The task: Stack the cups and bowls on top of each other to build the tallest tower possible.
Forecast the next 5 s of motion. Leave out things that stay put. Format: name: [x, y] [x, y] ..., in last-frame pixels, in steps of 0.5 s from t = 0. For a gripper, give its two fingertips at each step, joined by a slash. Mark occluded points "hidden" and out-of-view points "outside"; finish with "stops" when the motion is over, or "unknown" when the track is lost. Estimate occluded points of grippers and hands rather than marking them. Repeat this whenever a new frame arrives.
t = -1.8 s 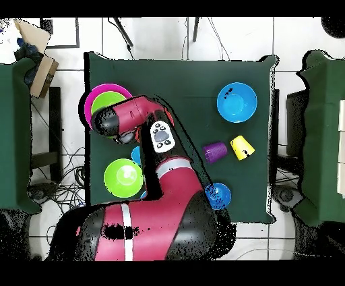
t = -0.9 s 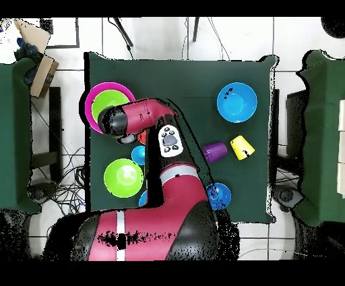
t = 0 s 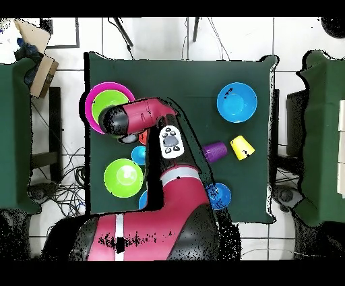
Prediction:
gripper: [131, 130]/[141, 127] [133, 132]/[142, 129] [134, 136]/[143, 134] [138, 132]/[140, 131] [138, 132]/[140, 131] [138, 131]/[140, 131] [138, 127]/[139, 127] [138, 123]/[138, 123] [138, 124]/[138, 124] [136, 124]/[136, 124] [134, 123]/[134, 123]

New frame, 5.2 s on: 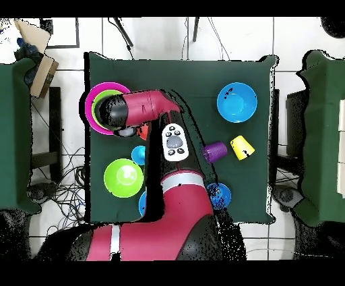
red bowl: [156, 121] [155, 120] [155, 119] [154, 118] [154, 120] [155, 126] [155, 130] stops
gripper: [134, 123]/[134, 123] [134, 121]/[134, 121] [133, 122]/[133, 122] [133, 119]/[133, 119] [133, 120]/[133, 120] [133, 129]/[133, 129] stops

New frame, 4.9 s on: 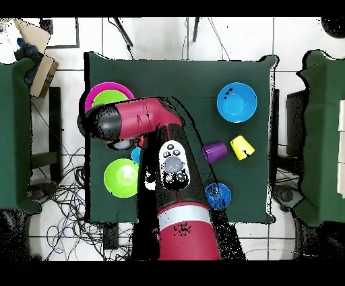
red bowl: [154, 130] [154, 132] [154, 135] [155, 137] [156, 140] [157, 141] [155, 142] [149, 143] [145, 145] [151, 144] [156, 144]
gripper: [132, 132]/[132, 132] [132, 133]/[132, 133] [132, 138]/[132, 138] [132, 141]/[132, 141] [134, 146]/[134, 146] [135, 149]/[135, 149] [136, 150]/[136, 150] [129, 152]/[129, 152] [125, 155]/[125, 155] [132, 154]/[132, 154] [136, 153]/[136, 153]

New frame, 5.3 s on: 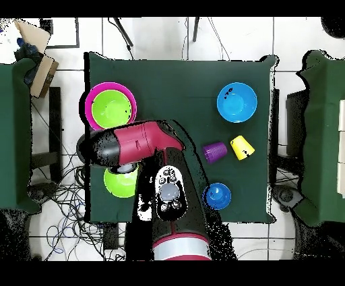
red bowl: [158, 145] [159, 147] [157, 147] [157, 147] [155, 148] [154, 148] [152, 149] [152, 149] [154, 149] [156, 151] [154, 153]
gripper: [137, 152]/[137, 152] [139, 155]/[139, 155] [138, 156]/[138, 156] [138, 156]/[138, 156] [138, 156]/[138, 156] [135, 157]/[135, 157] [134, 158]/[134, 158] [133, 158]/[133, 158] [136, 158]/[136, 158] [137, 160]/[137, 160] [136, 162]/[136, 162]

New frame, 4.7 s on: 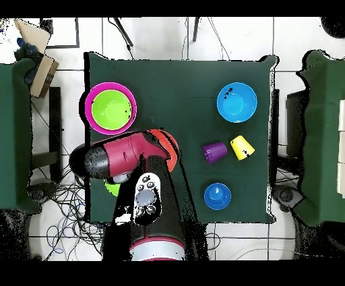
red bowl: [155, 152] [154, 153] [153, 154] [152, 154] [151, 155] [149, 156] [148, 157] [149, 158] [149, 160] [150, 163] [151, 164]
gripper: [137, 161]/[137, 161] [135, 162]/[135, 162] [134, 163]/[134, 163] [133, 164]/[133, 164] [132, 164]/[132, 164] [130, 165]/[130, 165] [129, 166]/[129, 166] [131, 167]/[131, 167] [132, 169]/[132, 169] stops

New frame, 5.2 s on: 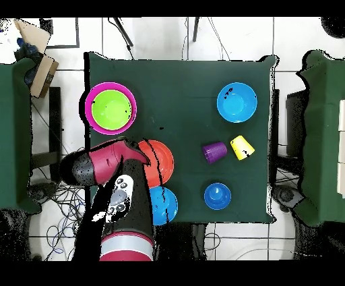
red bowl: [151, 164] [149, 159] [148, 155] [148, 154] [150, 156] [148, 156] [146, 154] [146, 151] stops
gripper: [131, 170]/[131, 170] [131, 167]/[131, 167] [130, 163]/[130, 163] [130, 163]/[130, 163] [132, 164]/[132, 164] [130, 164]/[130, 164] [128, 162]/[128, 162] [127, 159]/[127, 159] stops

